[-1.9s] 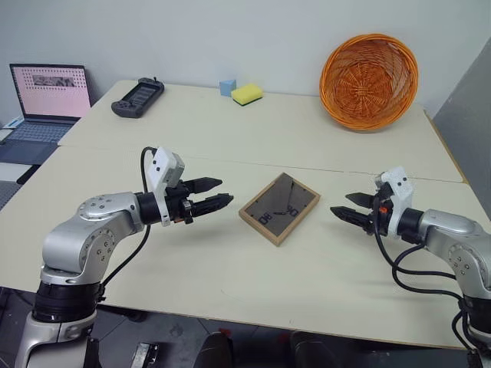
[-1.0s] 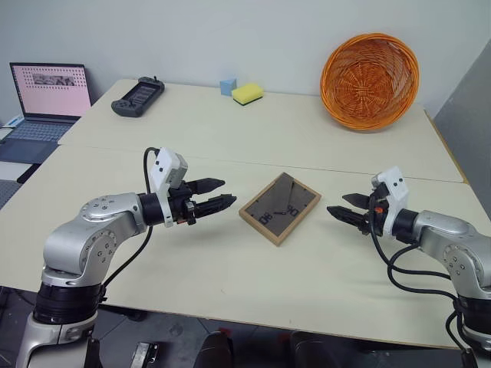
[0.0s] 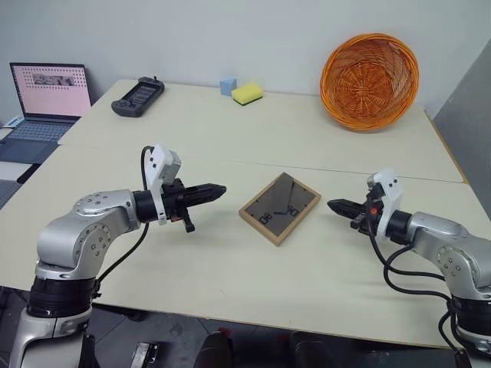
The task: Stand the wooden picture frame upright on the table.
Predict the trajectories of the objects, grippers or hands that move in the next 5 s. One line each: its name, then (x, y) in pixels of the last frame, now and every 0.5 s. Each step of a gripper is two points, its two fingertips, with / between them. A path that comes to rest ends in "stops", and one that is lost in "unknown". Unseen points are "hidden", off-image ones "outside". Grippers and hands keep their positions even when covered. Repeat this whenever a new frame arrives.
left gripper: (226, 189)/(225, 187) (231, 202)/(230, 200) (246, 201)/(245, 199) (248, 201)/(246, 198) (244, 195)/(243, 193) (242, 190)/(240, 188) (249, 197)/(248, 195) (246, 209)/(245, 206) (249, 212)/(248, 209) stops
right gripper: (327, 203)/(329, 202) (314, 215)/(316, 214) (310, 208)/(312, 206) (313, 204)/(314, 203) (309, 202)/(310, 201) (306, 201)/(308, 199) (305, 201)/(306, 199) (305, 201)/(306, 199) (300, 198)/(302, 196) stops

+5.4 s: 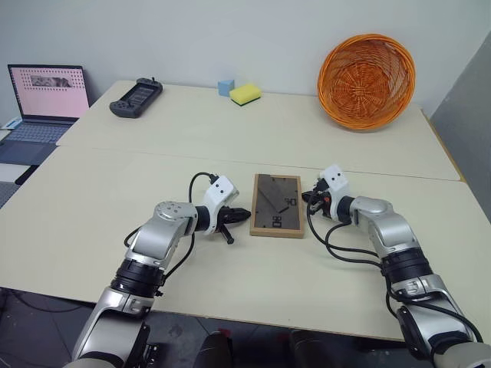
wooden picture frame: (277, 205) (277, 205) (277, 205) (277, 205) (277, 205) (277, 205) (277, 205) (277, 205) (275, 204) (271, 202) (269, 199)
left gripper: (252, 215)/(250, 212) (239, 203)/(237, 202) (232, 195)/(230, 196) (244, 197)/(242, 198) (256, 198)/(253, 200) (263, 200)/(259, 203) (264, 206)/(256, 211) (266, 211)/(253, 219) stops
right gripper: (301, 196)/(302, 195) (312, 202)/(314, 200) (317, 206)/(320, 204) (312, 208)/(314, 207) (306, 211)/(308, 209) (302, 210)/(303, 208) (300, 209)/(301, 207) (298, 208)/(299, 207) (302, 209)/(304, 207) (296, 211)/(298, 209) (293, 212)/(294, 211)

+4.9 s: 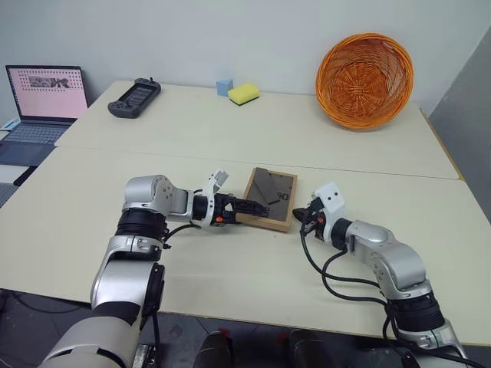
wooden picture frame: (268, 199) (270, 199) (273, 197) (274, 170) (275, 150) (273, 150) (272, 150) (271, 149) (270, 148) (269, 145) (270, 142)
left gripper: (268, 212)/(253, 220) (265, 210)/(255, 216) (263, 208)/(258, 212) (258, 189)/(255, 192) (253, 175)/(250, 176) (250, 177)/(246, 174) (246, 178)/(242, 171) (246, 178)/(241, 171) (247, 176)/(242, 169) (246, 172)/(242, 165) (245, 167)/(241, 161)
right gripper: (292, 212)/(294, 211) (294, 212)/(296, 211) (296, 212)/(297, 211) (309, 211)/(311, 209) (315, 201)/(318, 198) (305, 179)/(308, 175) (294, 158)/(299, 151) (285, 151)/(297, 140) (276, 148)/(292, 134) (271, 151)/(289, 137) (280, 158)/(298, 143)

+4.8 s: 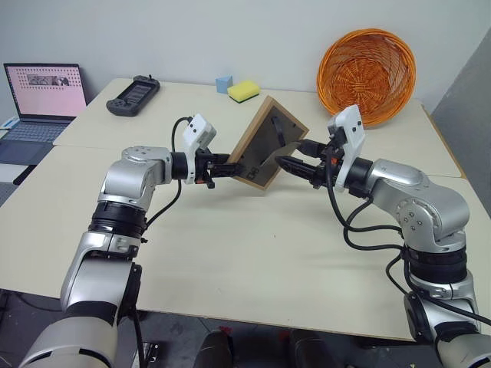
wooden picture frame: (268, 143) (273, 140) (265, 130) (256, 119) (262, 137) (276, 155) (284, 160) (285, 162) (284, 159) stops
left gripper: (243, 168)/(239, 162) (248, 166)/(244, 159) (244, 156)/(240, 154) (239, 147)/(235, 148) (244, 162)/(241, 164) (257, 176)/(253, 177) (265, 181)/(261, 182) (265, 182)/(261, 183) (265, 178)/(259, 181) (268, 178)/(255, 185) (260, 177)/(246, 179)
right gripper: (275, 159)/(292, 144) (289, 157)/(306, 142) (310, 157)/(325, 138) (329, 163)/(342, 140) (327, 156)/(335, 135) (315, 153)/(321, 133) (308, 154)/(309, 133) (307, 157)/(306, 139) (305, 144)/(305, 138) stops

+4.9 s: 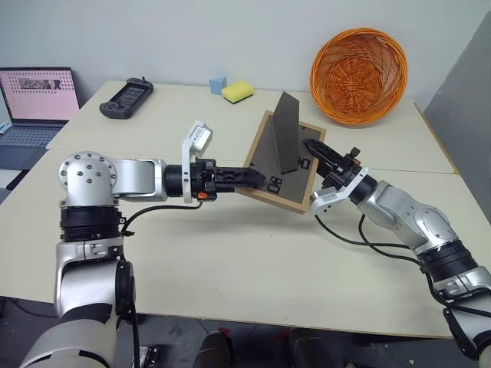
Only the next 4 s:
wooden picture frame: (282, 160) (286, 154) (283, 138) (278, 150) (260, 170) (243, 185) (246, 181) (248, 178) (250, 176)
left gripper: (266, 178)/(250, 184) (236, 172)/(229, 159) (241, 169)/(229, 153) (232, 185)/(219, 166) (222, 200)/(207, 177) (221, 193)/(206, 170) (221, 189)/(205, 167) stops
right gripper: (304, 146)/(303, 140) (306, 146)/(309, 140) (283, 167)/(288, 162) (272, 182)/(278, 178) (257, 199)/(262, 195) (244, 215)/(250, 209) (248, 216)/(256, 207) (253, 217)/(262, 206) (262, 217)/(270, 205)

